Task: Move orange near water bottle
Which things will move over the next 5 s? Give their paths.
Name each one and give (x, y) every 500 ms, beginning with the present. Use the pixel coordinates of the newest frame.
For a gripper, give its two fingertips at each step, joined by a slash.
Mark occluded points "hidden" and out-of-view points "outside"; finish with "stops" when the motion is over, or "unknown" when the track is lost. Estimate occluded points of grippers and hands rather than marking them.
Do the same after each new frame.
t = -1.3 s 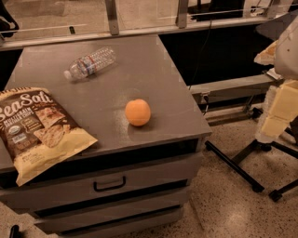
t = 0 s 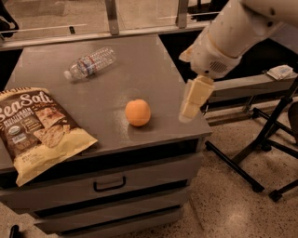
orange: (138, 113) (138, 113) (138, 113) (139, 118) (139, 120) (139, 118) (139, 113) (138, 98) (132, 64) (123, 49) (118, 46)
robot gripper: (184, 120)/(180, 58) (165, 125)/(159, 66) (150, 134)/(144, 79) (134, 133)/(130, 100) (129, 133)/(125, 109) (130, 132)/(125, 109) (131, 126)/(126, 103) (129, 110)/(125, 87) (121, 76)/(121, 53) (111, 60)/(114, 38) (107, 55)/(111, 34)

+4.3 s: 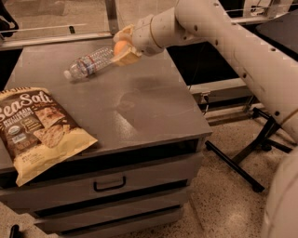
orange: (124, 50) (120, 47) (118, 50) (117, 55) (115, 61) stops
robot gripper: (113, 61)/(115, 40) (108, 57)/(112, 36) (107, 57)/(111, 37) (106, 61)/(110, 43) (104, 67)/(108, 50) (103, 72)/(108, 49) (102, 77)/(108, 49) (101, 80)/(109, 47) (102, 82)/(113, 40) (104, 80)/(116, 33) (109, 71)/(121, 22)

